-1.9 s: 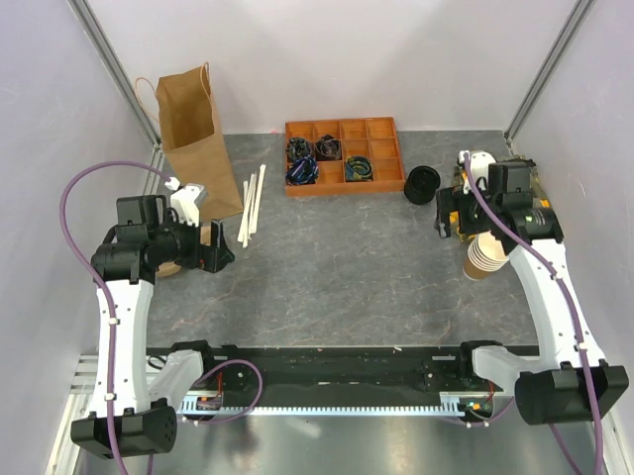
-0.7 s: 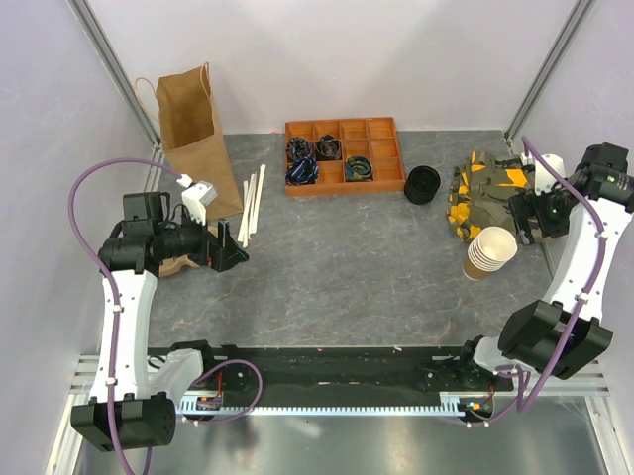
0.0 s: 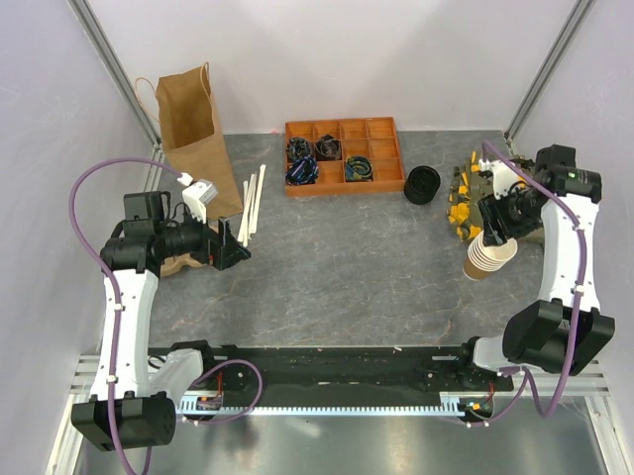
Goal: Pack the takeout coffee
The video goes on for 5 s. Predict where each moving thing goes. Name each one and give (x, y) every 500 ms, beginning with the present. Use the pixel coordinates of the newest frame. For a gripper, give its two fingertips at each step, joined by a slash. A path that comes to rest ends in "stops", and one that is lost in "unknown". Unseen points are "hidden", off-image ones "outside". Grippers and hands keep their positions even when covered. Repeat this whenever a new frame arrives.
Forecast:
single brown paper cup: (492, 248) (492, 248) (498, 250) (504, 251) (511, 245) (518, 228) (507, 216) (431, 205) (374, 235) (338, 256) (336, 261)
stack of paper cups: (488, 253) (488, 253) (490, 256) (492, 258) (497, 260) stops
robot's left gripper: (226, 241)/(249, 253) (226, 240)/(249, 251) (226, 240)/(249, 251) (227, 240)/(250, 251) (227, 240)/(250, 251) (227, 240)/(250, 251) (227, 240)/(250, 251) (228, 238)/(250, 249) (220, 224)/(246, 235) (220, 232)/(246, 241) (221, 232)/(247, 240)
robot's right gripper: (484, 243)/(500, 235) (478, 262)/(490, 256) (488, 258)/(488, 258) (498, 248)/(498, 248) (501, 254)/(501, 254) (510, 238)/(510, 238) (507, 216)/(507, 216) (431, 209)/(431, 209) (368, 233)/(368, 233) (329, 264)/(329, 264) (333, 274)/(333, 274)

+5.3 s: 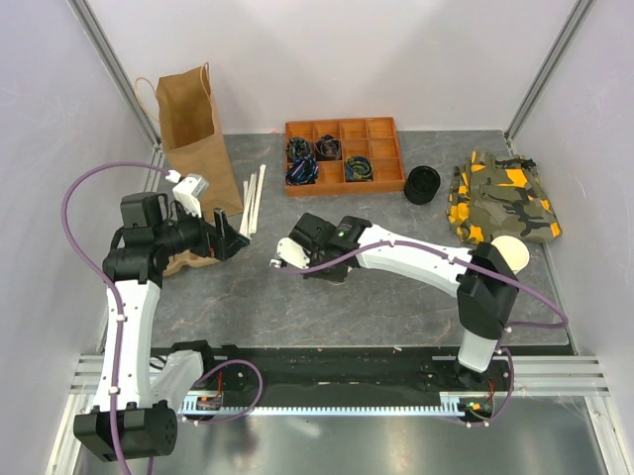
robot's left gripper: (222, 232)/(247, 240) (224, 232)/(249, 240) (234, 228)/(254, 243) (235, 227)/(255, 240) (236, 226)/(255, 237) (236, 226)/(256, 237) (237, 225)/(256, 237) (237, 225)/(256, 236) (237, 224)/(256, 235) (326, 188)/(342, 200) (389, 174)/(409, 166)
robot's right gripper: (335, 276)/(335, 272) (333, 273)/(338, 249) (409, 164)/(431, 151) (425, 167)/(443, 162) (434, 172)/(448, 169) (434, 177)/(444, 175) (437, 177)/(441, 177) (440, 177)/(440, 177) (441, 174)/(441, 174) stops

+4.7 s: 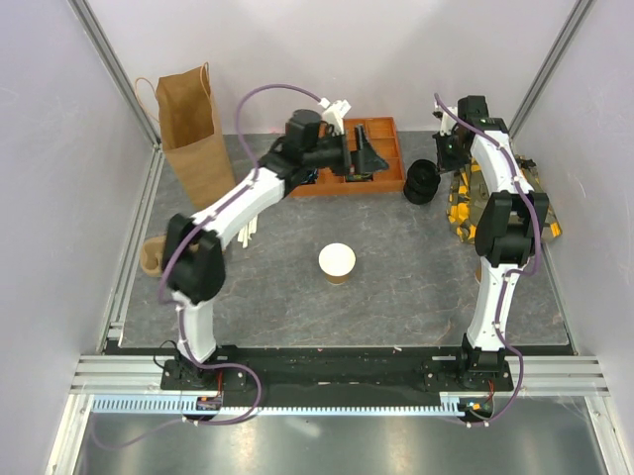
robot's left gripper: (368, 168)/(388, 167) (405, 179)/(424, 170) (409, 177)/(427, 169) (410, 176)/(428, 168) (408, 182)/(426, 173) (412, 179)/(426, 173) (415, 179)/(425, 175) (405, 169)/(415, 164) (405, 169)/(416, 164) (406, 168)/(417, 162) (410, 169)/(423, 163)

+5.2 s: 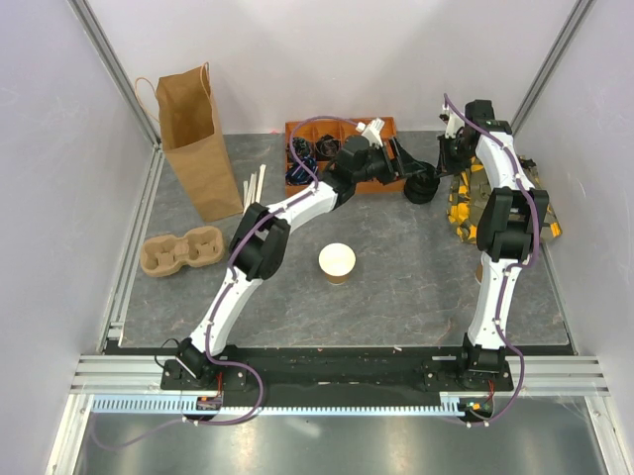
black cup lid: (424, 175) (423, 174) (425, 172) (427, 170) (428, 173) (427, 173) (425, 176) (424, 173) (420, 163) (377, 228) (373, 258)
robot's left gripper: (412, 173)/(425, 167) (414, 180)/(428, 173) (421, 183)/(435, 176) (426, 186)/(441, 178) (425, 186)/(442, 178) (423, 188)/(440, 180) (420, 187)/(437, 179) (417, 184)/(435, 176) (357, 158)/(376, 161) (333, 216)/(337, 252) (368, 253)/(354, 276)
robot's right gripper: (438, 176)/(438, 176) (437, 176)/(437, 176) (439, 176)/(439, 176) (443, 173)/(443, 173) (443, 178)/(443, 178) (442, 179)/(442, 179) (442, 181)/(442, 181) (442, 176)/(442, 176) (440, 150)/(440, 150) (377, 230)/(377, 230) (372, 257)/(372, 257)

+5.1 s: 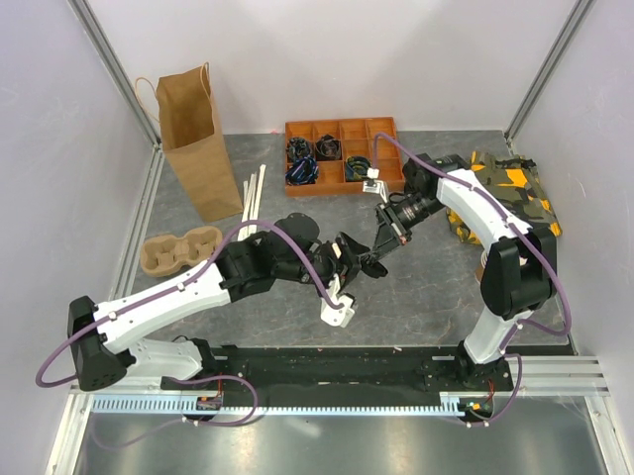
black cup lid: (371, 265) (371, 265) (368, 244) (334, 171) (325, 156) (326, 158) (327, 158) (330, 157) (332, 156) (332, 155) (336, 172)
robot's left gripper: (370, 253)/(356, 276) (374, 259)/(363, 274) (366, 258)/(364, 263) (330, 165)/(333, 168) (321, 153)/(325, 153) (324, 155)/(328, 155) (327, 156)/(331, 156) (331, 151)/(334, 150) (333, 149)/(336, 149) (334, 150)/(336, 150) (327, 156)/(344, 154)
robot's right gripper: (371, 259)/(371, 259) (371, 259)/(371, 259) (370, 220)/(380, 214) (388, 173)/(402, 176) (363, 151)/(369, 156) (355, 158)/(360, 163) (348, 165)/(352, 173) (345, 163)/(346, 170) (343, 163)/(344, 167) (343, 165)/(343, 166) (343, 170)/(343, 170)

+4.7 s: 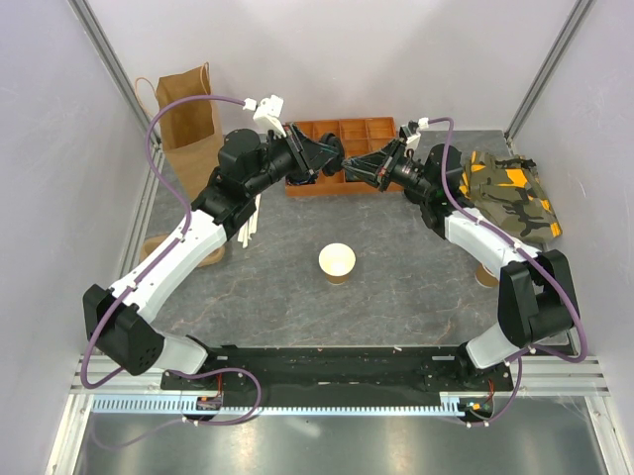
black cup lid: (332, 155) (338, 182) (343, 208) (348, 246) (341, 253) (338, 253) (337, 253) (336, 254) stops
robot's left gripper: (334, 150)/(337, 150) (323, 161)/(346, 157) (285, 202)/(308, 201) (268, 227)/(291, 236) (266, 253)/(282, 258) (272, 256)/(285, 260) stops
robot's right gripper: (343, 165)/(343, 165) (349, 171)/(349, 171) (373, 175)/(373, 175) (359, 236)/(359, 236) (349, 238)/(349, 238) (345, 239)/(345, 239) (343, 239)/(343, 239) stops

